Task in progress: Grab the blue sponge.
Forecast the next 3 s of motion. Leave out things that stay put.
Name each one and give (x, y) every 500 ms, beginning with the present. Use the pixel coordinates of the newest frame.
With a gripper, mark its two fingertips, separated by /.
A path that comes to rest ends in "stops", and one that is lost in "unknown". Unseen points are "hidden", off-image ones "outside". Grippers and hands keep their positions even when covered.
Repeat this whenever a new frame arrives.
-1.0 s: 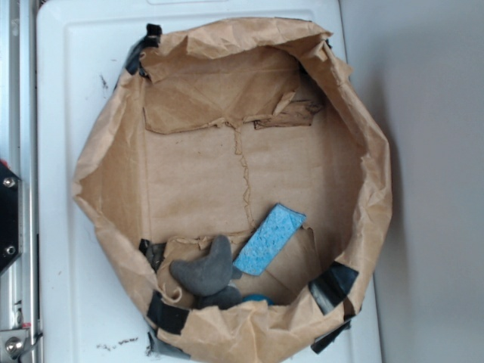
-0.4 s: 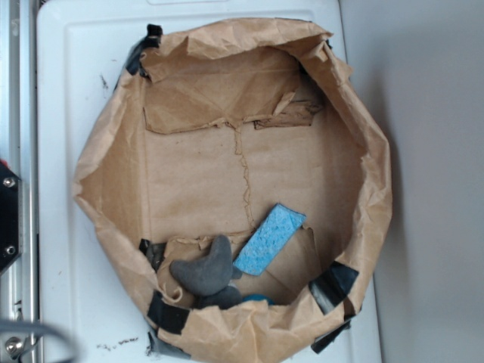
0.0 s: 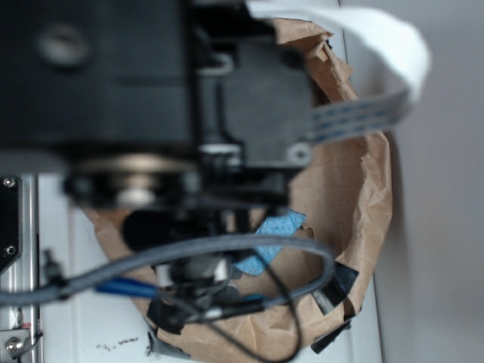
blue sponge: (269, 240) (269, 240) (269, 240) (269, 240) (269, 240) (273, 230) (259, 169)
robot's right gripper: (167, 147)/(177, 259) (190, 140)/(203, 249) (223, 172)/(229, 267) (238, 175)/(277, 240) (251, 223)/(283, 281) (259, 228)/(282, 272) (258, 147)/(279, 202)

